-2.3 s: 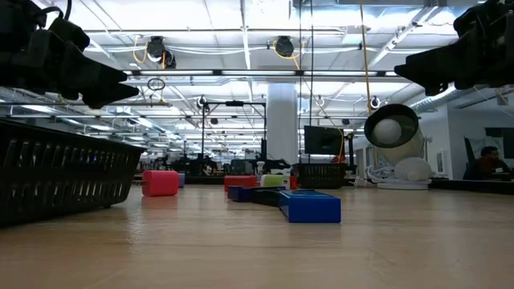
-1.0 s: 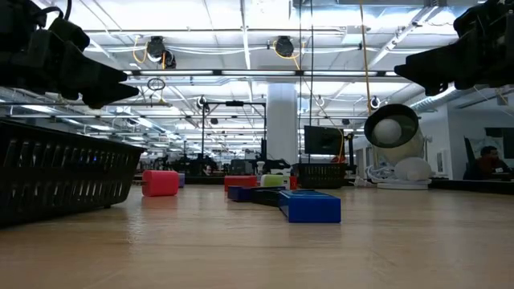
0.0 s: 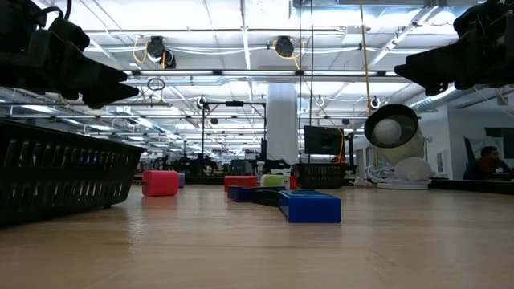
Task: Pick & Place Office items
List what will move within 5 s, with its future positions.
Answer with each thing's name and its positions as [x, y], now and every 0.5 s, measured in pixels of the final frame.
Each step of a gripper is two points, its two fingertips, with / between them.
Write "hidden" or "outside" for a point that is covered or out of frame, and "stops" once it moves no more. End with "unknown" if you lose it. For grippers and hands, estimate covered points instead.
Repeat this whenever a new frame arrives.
small purple sharpener: [177, 180] [177, 180] [177, 180] [177, 180] [177, 180] [177, 180] [177, 180] [178, 180] [183, 181] [189, 181] hidden
robot's left gripper: [139, 92]/[127, 78] [139, 92]/[127, 78] [139, 92]/[127, 78] [140, 75]/[128, 60] [144, 83]/[144, 62] [142, 127]/[160, 119] [176, 156]/[184, 159] [173, 185]/[178, 190] [179, 186]/[182, 187] [189, 179]/[196, 181] [192, 189]/[197, 193]

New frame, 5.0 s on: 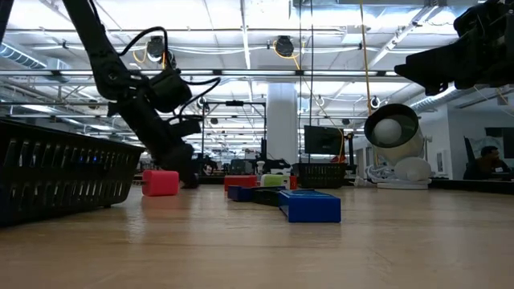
small purple sharpener: hidden hidden [234, 84] [263, 80] [300, 74] [319, 72] [312, 77] [305, 82] [306, 83] [318, 79] [321, 85]
robot's left gripper: [192, 189]/[197, 193] [200, 176]/[204, 178] [240, 96]/[241, 92] [265, 49]/[264, 40] [320, 43]/[321, 32] [331, 90]/[334, 78] [324, 90]/[322, 71] [325, 88]/[323, 66] [327, 90]/[323, 57] [292, 57]/[284, 24] [247, 47]/[246, 28]
robot's right gripper: [400, 58]/[393, 67] [400, 58]/[393, 67] [400, 43]/[393, 55] [395, 39]/[394, 53] [370, 58]/[369, 68] [338, 82]/[339, 79] [315, 88]/[314, 78] [304, 74]/[301, 72] [305, 77]/[302, 76] [311, 66]/[308, 71] [347, 54]/[342, 62]

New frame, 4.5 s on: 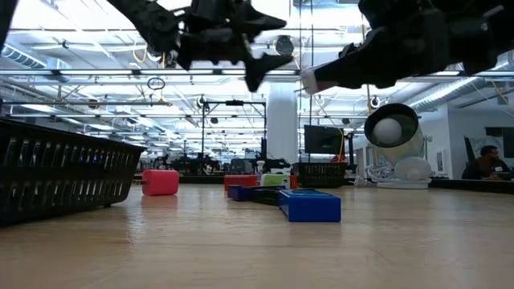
small purple sharpener: [318, 79] [321, 85] [324, 90] [326, 101] [325, 119] [324, 138] hidden hidden hidden hidden hidden
robot's left gripper: [292, 57]/[284, 24] [247, 47]/[246, 28] [207, 71]/[215, 58] [205, 78]/[214, 65] [207, 82]/[217, 68] [211, 81]/[219, 66] [211, 81]/[219, 67] [211, 83]/[219, 69] [210, 88]/[218, 74] [181, 124]/[180, 106] [167, 152]/[170, 145]
robot's right gripper: [311, 66]/[308, 71] [347, 54]/[342, 62] [344, 70]/[345, 78] [317, 96]/[322, 101] [320, 133]/[327, 135] [326, 137]/[335, 137] [326, 137]/[336, 138] [315, 117]/[326, 119] [315, 64]/[314, 74] [322, 52]/[319, 64] [332, 26]/[326, 40]

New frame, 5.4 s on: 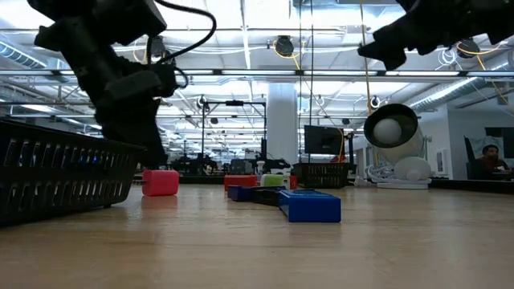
pink sharpener: [161, 183] [161, 183] [161, 183] [161, 183] [161, 183] [159, 182] [184, 158] [215, 127] [256, 84] [268, 79] [284, 74]
robot's left gripper: [158, 169]/[166, 164] [151, 188]/[166, 186] [154, 194]/[168, 196] [158, 193]/[173, 193] [161, 192]/[175, 193] [163, 192]/[172, 193] [167, 190]/[174, 191] [221, 140]/[228, 138] [268, 95]/[274, 81] [278, 85]/[282, 66] [295, 86]/[297, 62]
robot's right gripper: [365, 34]/[356, 49] [390, 10]/[374, 25] [397, 12]/[379, 29] [391, 60]/[379, 71] [391, 65]/[379, 78] [391, 66]/[379, 78] [391, 67]/[378, 78] [386, 71]/[376, 82] [384, 80]/[376, 88] [363, 86]/[356, 89] [329, 86]/[324, 86]

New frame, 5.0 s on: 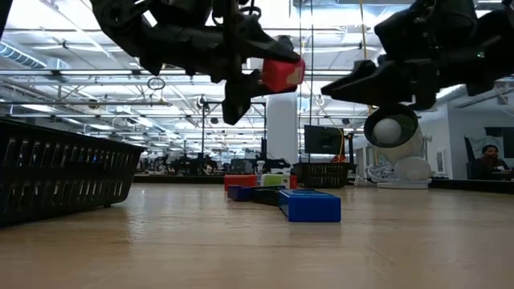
pink sharpener: [284, 74] [282, 69] [281, 64] [281, 65] [281, 67] [288, 68] [302, 65] [315, 68] [315, 89] [312, 128] [316, 144]
robot's left gripper: [295, 86]/[297, 62] [294, 69]/[295, 42] [293, 77]/[294, 51] [294, 74]/[296, 46] [295, 75]/[297, 42] [287, 47]/[281, 14] [233, 42]/[234, 25] [189, 44]/[190, 32] [152, 49]/[154, 37] [146, 41]/[153, 30] [147, 41]/[153, 31]
robot's right gripper: [329, 86]/[324, 86] [310, 80]/[304, 72] [297, 53]/[288, 49] [285, 55]/[278, 51] [284, 57]/[280, 54] [286, 64]/[281, 63] [295, 62]/[289, 65] [317, 51]/[313, 59] [316, 80]/[317, 87] [316, 118]/[323, 122] [320, 134]/[327, 136]

